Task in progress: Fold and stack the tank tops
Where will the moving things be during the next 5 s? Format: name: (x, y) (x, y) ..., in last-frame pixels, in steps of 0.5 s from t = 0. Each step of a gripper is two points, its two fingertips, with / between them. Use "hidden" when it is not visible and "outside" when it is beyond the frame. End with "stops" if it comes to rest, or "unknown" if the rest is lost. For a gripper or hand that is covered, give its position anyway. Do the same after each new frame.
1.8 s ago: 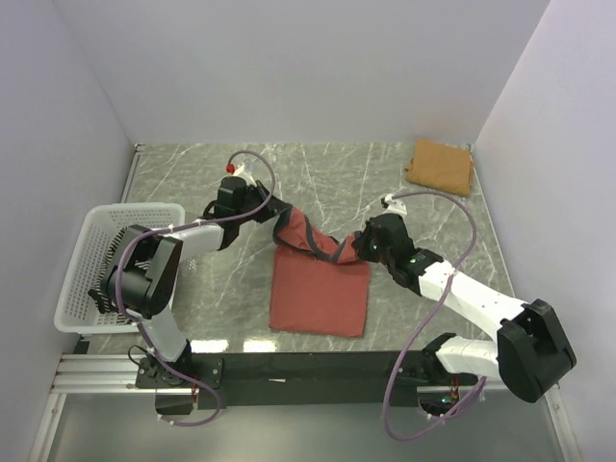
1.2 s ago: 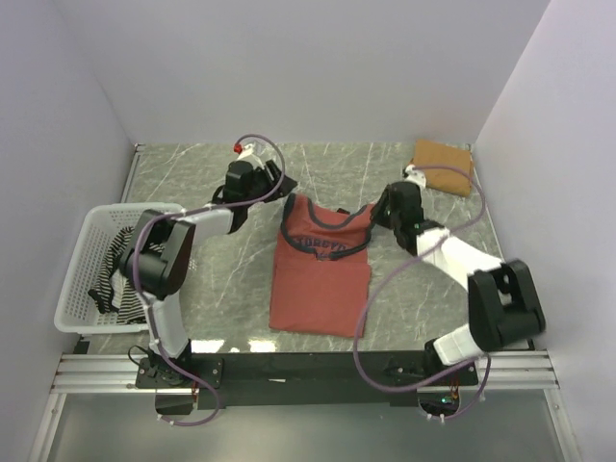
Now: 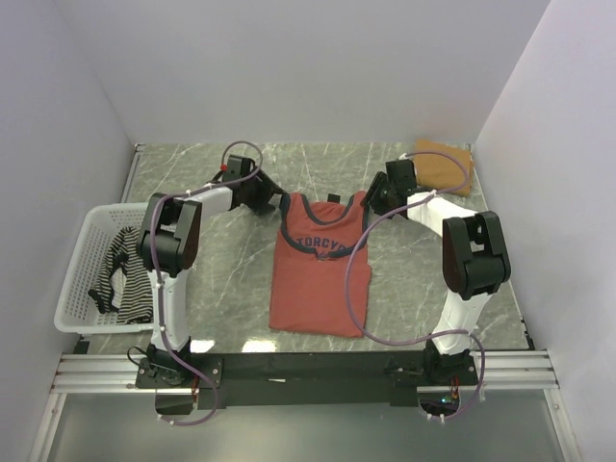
robot's left gripper: (275, 207)/(285, 193) (276, 215)/(284, 197) (283, 206)/(286, 197) (291, 190)/(292, 189) (296, 191)/(297, 190) (298, 213)/(300, 213) (287, 216)/(296, 218) (288, 219)/(295, 221) (277, 210)/(284, 209) (287, 201)/(294, 195) (291, 218)/(298, 208)
robot's right gripper: (362, 203)/(375, 210) (367, 207)/(378, 214) (368, 209)/(378, 216) (367, 210)/(375, 215) (364, 206)/(371, 210) (346, 195)/(354, 198) (327, 197)/(336, 199) (303, 196)/(313, 198) (301, 206)/(307, 208) (305, 215)/(305, 215) (305, 210)/(305, 210)

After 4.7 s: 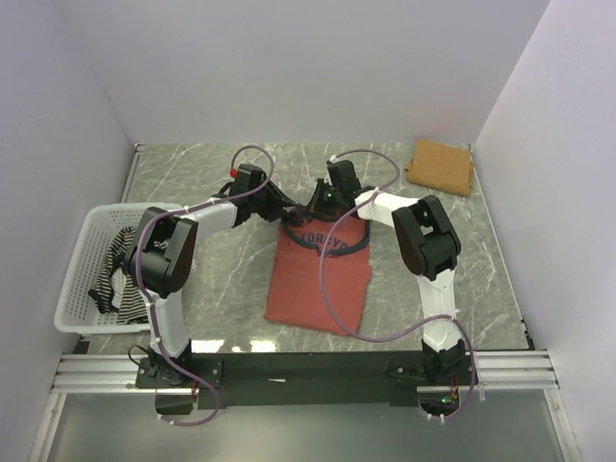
robot's left gripper: (287, 212)/(294, 204) (291, 219)/(296, 211) (292, 216)/(295, 211) (297, 206)/(297, 206) (302, 176)/(302, 176) (292, 170)/(296, 168) (283, 185)/(291, 179) (290, 191)/(294, 187) (293, 188)/(294, 187) (295, 182)/(295, 182) (293, 179)/(293, 179)
robot's right gripper: (305, 212)/(305, 212) (305, 211)/(305, 211) (306, 211)/(306, 211) (309, 211)/(309, 211) (329, 177)/(336, 181) (371, 195)/(379, 200) (371, 203)/(380, 210) (373, 202)/(376, 205) (374, 203)/(374, 203) (374, 199)/(374, 199) (369, 186)/(369, 186)

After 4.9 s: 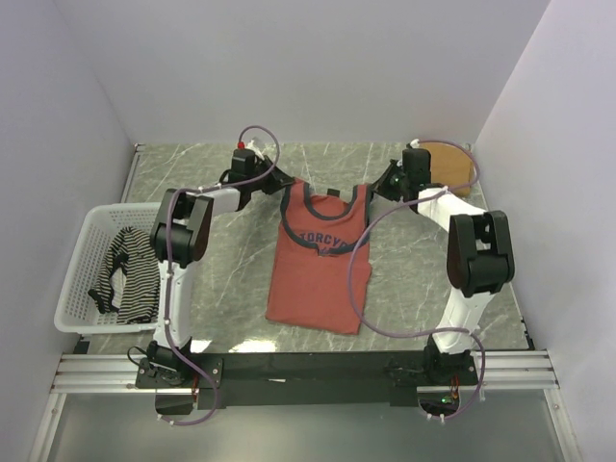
robot's left gripper: (294, 181)/(294, 181) (290, 164)/(293, 164) (269, 180)/(278, 174) (276, 180)/(285, 175) (291, 176)/(293, 176) (294, 163)/(294, 163) (281, 160)/(287, 156) (273, 237)/(288, 226) (268, 304)/(285, 295) (269, 314)/(282, 306) (276, 314)/(285, 308)
robot's right gripper: (370, 188)/(370, 188) (361, 183)/(361, 184) (367, 190)/(377, 196) (371, 196)/(379, 201) (371, 194)/(371, 194) (371, 174)/(371, 174) (366, 163)/(379, 171) (363, 238)/(377, 246) (365, 301)/(379, 309) (363, 312)/(373, 319) (359, 316)/(364, 319)

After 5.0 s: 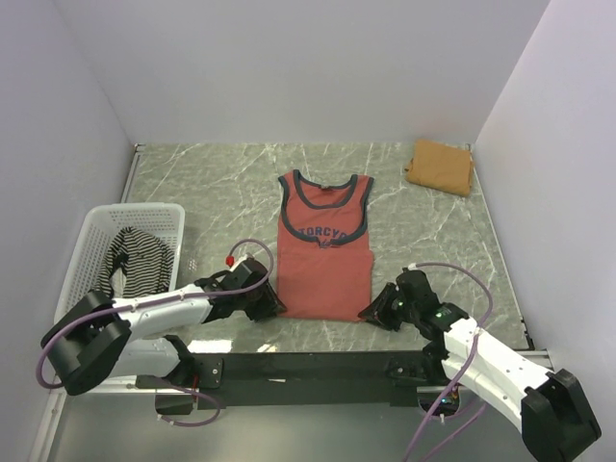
red tank top: (324, 247) (322, 258) (319, 262) (319, 242) (319, 231) (319, 224) stops
robot's left gripper: (277, 313)/(284, 308) (281, 302)/(281, 302) (273, 324)/(273, 324) (279, 238)/(279, 238) (269, 191)/(280, 181) (259, 219)/(269, 209) (262, 230)/(271, 222) (261, 224)/(270, 218) (265, 242)/(275, 238) (243, 242)/(256, 240) (239, 243)/(252, 242)
robot's right gripper: (360, 317)/(363, 319) (363, 307)/(363, 307) (362, 329)/(362, 329) (356, 246)/(356, 246) (350, 183)/(365, 194) (357, 211)/(376, 220) (356, 214)/(375, 223) (363, 205)/(383, 215) (378, 203)/(398, 214) (379, 204)/(400, 215) (377, 208)/(399, 218)

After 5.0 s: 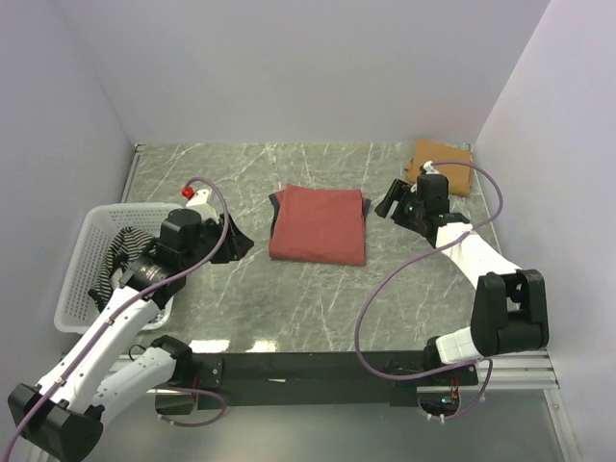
red tank top: (319, 224) (319, 224) (319, 224) (332, 213) (354, 193) (386, 174) (414, 169) (429, 172) (434, 174) stops
robot's left gripper: (239, 243)/(252, 242) (238, 242)/(251, 241) (237, 242)/(250, 240) (238, 242)/(250, 240) (240, 234)/(253, 232) (237, 232)/(250, 230) (239, 233)/(251, 231) (239, 234)/(253, 232) (203, 227)/(220, 218) (132, 263)/(138, 245) (141, 264)/(143, 258)
robot's right gripper: (377, 209)/(398, 218) (361, 221)/(381, 230) (348, 223)/(365, 229) (355, 227)/(355, 227) (374, 188)/(374, 188) (414, 144)/(414, 144) (440, 140)/(440, 140) (455, 153)/(480, 157) (372, 175)/(401, 182) (302, 226)/(330, 223) (303, 236)/(330, 233)

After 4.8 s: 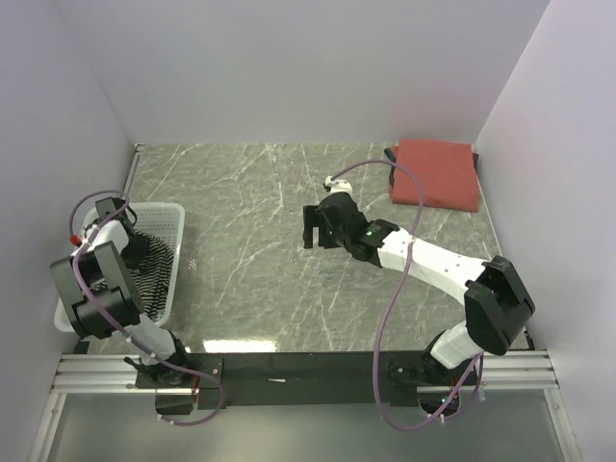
black and white striped tank top: (133, 274) (131, 269) (199, 201) (262, 179) (277, 234) (277, 234) (282, 233) (289, 232) (291, 231) (291, 219) (290, 192)
robot's left gripper: (141, 270)/(146, 255) (140, 255)/(140, 255) (113, 154)/(113, 154) (236, 152)/(244, 145) (235, 219)/(249, 209) (220, 243)/(232, 234) (221, 241)/(232, 232) (229, 242)/(237, 235) (235, 239)/(235, 239) (221, 201)/(221, 201) (167, 115)/(167, 115)
robot's right gripper: (304, 236)/(332, 233) (303, 236)/(329, 233) (305, 213)/(332, 211) (360, 187)/(392, 193) (322, 253)/(349, 253) (302, 280)/(318, 280) (321, 274)/(321, 274) (343, 257)/(343, 257) (347, 255)/(347, 255) (360, 230)/(360, 230) (402, 153)/(402, 153)

